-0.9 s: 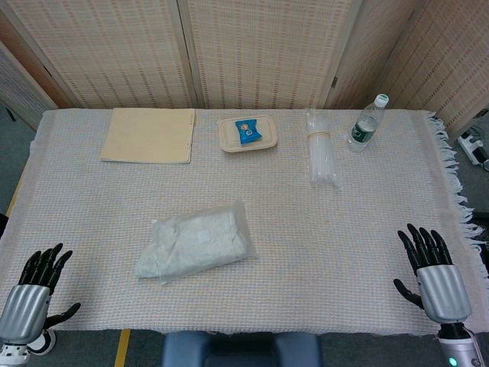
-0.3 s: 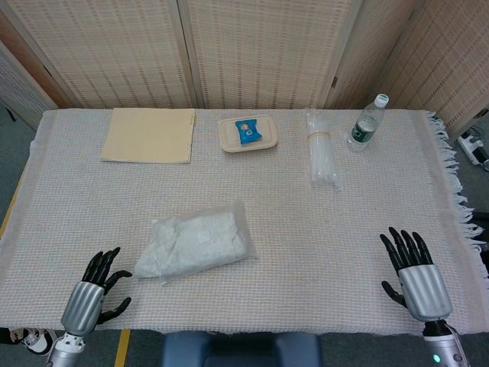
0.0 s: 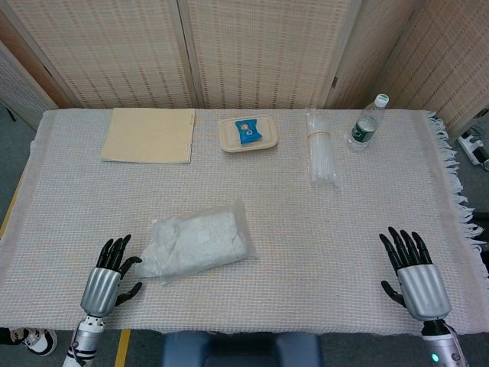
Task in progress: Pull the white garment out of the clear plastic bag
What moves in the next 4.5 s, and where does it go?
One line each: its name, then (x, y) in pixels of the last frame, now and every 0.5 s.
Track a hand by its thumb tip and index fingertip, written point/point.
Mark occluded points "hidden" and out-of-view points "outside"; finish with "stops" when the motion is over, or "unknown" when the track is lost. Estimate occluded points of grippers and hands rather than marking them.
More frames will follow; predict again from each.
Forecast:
white garment: (195, 245) (195, 245) (199, 244) (202, 244) (201, 243) (201, 243) (201, 243) (201, 243) (199, 243) (171, 246)
clear plastic bag: (202, 242) (202, 242) (204, 241) (206, 241) (205, 240) (205, 240) (205, 240) (205, 240) (217, 238) (262, 230)
left robot hand: (141, 283)/(141, 261) (144, 278)/(144, 257) (153, 280)/(152, 265) (159, 284)/(157, 271) (156, 281)/(155, 268) (156, 279)/(154, 266) (156, 278)/(155, 266) (156, 278)/(155, 266) (147, 272)/(146, 261) (115, 259)/(113, 249)
right robot hand: (382, 281)/(380, 235) (381, 283)/(380, 236) (379, 284)/(376, 237) (334, 283)/(327, 250) (288, 265)/(285, 248) (267, 253)/(268, 246) (258, 252)/(260, 246) (256, 248)/(258, 245) (269, 242)/(272, 240) (316, 234)/(318, 231)

